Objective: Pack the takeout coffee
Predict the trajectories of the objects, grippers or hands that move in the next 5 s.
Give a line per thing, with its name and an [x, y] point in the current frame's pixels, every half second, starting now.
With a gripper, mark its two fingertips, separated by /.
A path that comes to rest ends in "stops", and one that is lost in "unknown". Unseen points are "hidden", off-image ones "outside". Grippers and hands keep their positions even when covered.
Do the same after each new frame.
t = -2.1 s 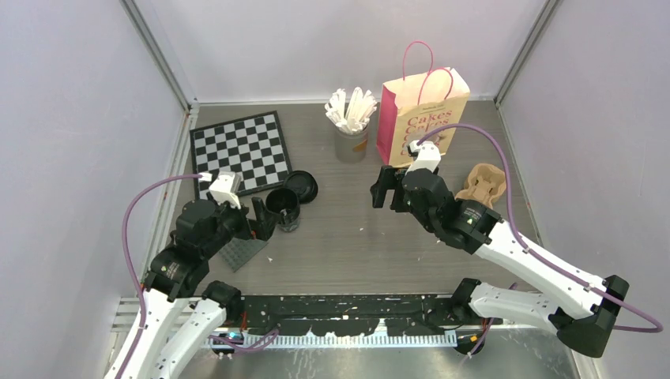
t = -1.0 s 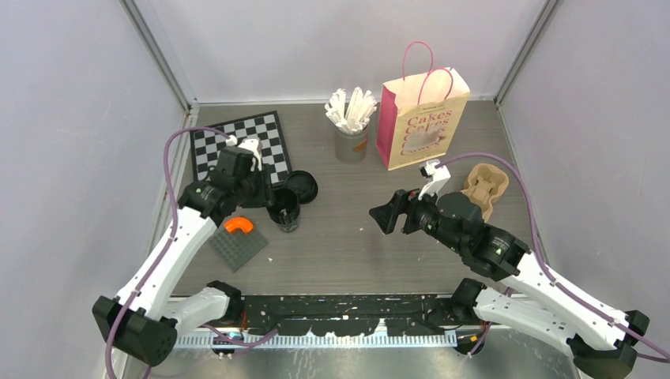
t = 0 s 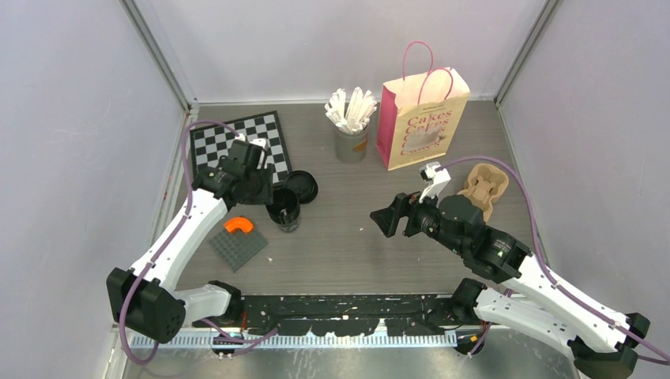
dark translucent coffee cup: [284, 207] [284, 207] [284, 207] [284, 207] [284, 206] [284, 201] [284, 191] [308, 186] [354, 212] [367, 221] [367, 222]
robot's left gripper: [260, 199]/[271, 199] [261, 199]/[271, 198] [263, 199]/[270, 199] [265, 200]/[269, 200] [267, 199]/[268, 199] [268, 189]/[269, 189] [262, 181]/[263, 181] [289, 176]/[289, 176] [343, 205]/[343, 205] [347, 210]/[356, 211] [312, 178]/[327, 180]
robot's right gripper: [372, 214]/[395, 206] [372, 216]/[395, 208] [372, 217]/[396, 209] [372, 217]/[396, 209] [370, 218]/[394, 210] [370, 217]/[394, 209] [372, 213]/[396, 204] [387, 202]/[413, 195] [401, 200]/[428, 196] [400, 203]/[427, 199] [396, 207]/[423, 203]

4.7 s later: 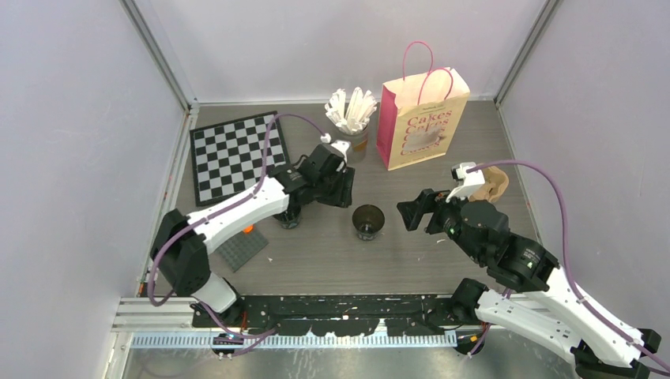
robot's left gripper: [335, 197]/[349, 201] [297, 172]/[309, 173] [302, 175]/[312, 175] [305, 177]/[312, 177] [309, 178]/[310, 178] [309, 176]/[310, 176] [307, 176]/[308, 176] [308, 179]/[309, 179] [305, 175]/[310, 176] [297, 168]/[310, 168] [298, 172]/[311, 171]
robot's right gripper: [398, 204]/[425, 200] [394, 209]/[420, 204] [392, 210]/[418, 205] stops

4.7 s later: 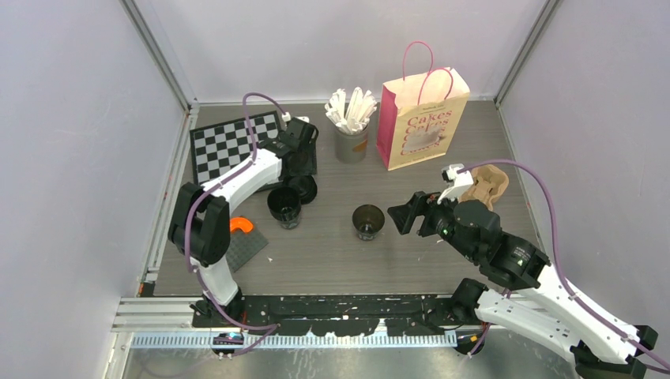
black plastic cup lid: [300, 185] [299, 186] [298, 186] [298, 184] [302, 178] [305, 172] [311, 166] [311, 166] [312, 166] [313, 164] [309, 147]
robot's left gripper: [298, 171]/[311, 170] [299, 172]/[311, 171] [303, 172]/[308, 172] [306, 170]/[306, 170] [308, 167]/[308, 167] [300, 166]/[311, 166] [293, 155]/[306, 156] [292, 161]/[305, 161] [297, 166]/[303, 166] [300, 161]/[300, 161] [292, 143]/[293, 143]
robot's right gripper: [389, 209]/[414, 204] [390, 209]/[416, 204] [393, 209]/[418, 205] [395, 210]/[420, 205] [394, 211]/[420, 206] [393, 212]/[419, 207] [393, 212]/[419, 207] [393, 211]/[420, 206] [391, 212]/[418, 207] [388, 207]/[415, 202] [374, 192]/[401, 180]

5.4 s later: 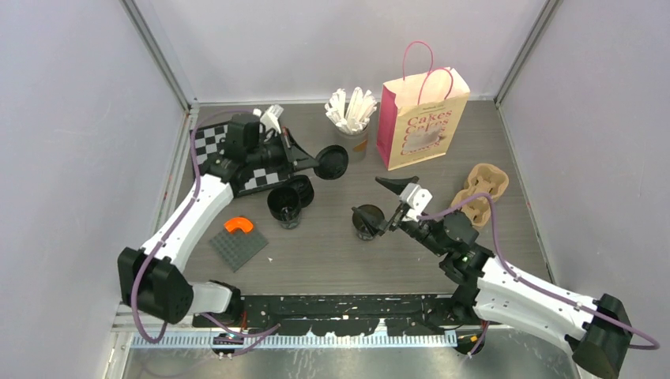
black plastic cup lid: [331, 162] [350, 174] [349, 180] [348, 185] [354, 183] [366, 179] [377, 175] [403, 188] [387, 216] [376, 221] [371, 220]
robot's left gripper: [317, 163]/[317, 163] [340, 178]/[340, 177] [339, 184]/[339, 184] [341, 191]/[341, 190] [342, 192]/[342, 191] [343, 192]/[343, 191] [336, 186]/[339, 180] [292, 155]/[305, 154] [261, 190]/[290, 194] [238, 199]/[270, 203] [231, 199]/[264, 202]
robot's right gripper: [354, 206]/[376, 178] [338, 196]/[361, 165] [340, 195]/[363, 163] [338, 199]/[359, 166] [337, 200]/[357, 167] [337, 198]/[356, 168] [362, 187]/[386, 167] [390, 195]/[416, 189] [382, 227]/[409, 219] [366, 231]/[392, 220] [363, 225]/[388, 213]

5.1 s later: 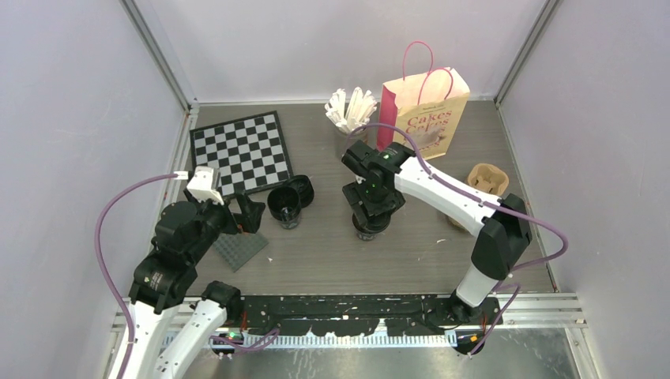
robot's left gripper: [231, 199]/[264, 202] [231, 200]/[264, 202] [231, 199]/[264, 203] [230, 199]/[264, 203] [231, 199]/[264, 203] [283, 198]/[302, 204] [324, 206]/[343, 208] [343, 212]/[359, 209] [353, 216]/[363, 215] stops
robot's right gripper: [365, 225]/[389, 213] [363, 226]/[387, 215] [361, 226]/[385, 214] [359, 225]/[385, 212] [358, 221]/[385, 208] [379, 205]/[405, 202] [376, 199]/[397, 201] [374, 210]/[391, 211] [373, 218]/[388, 219] stops

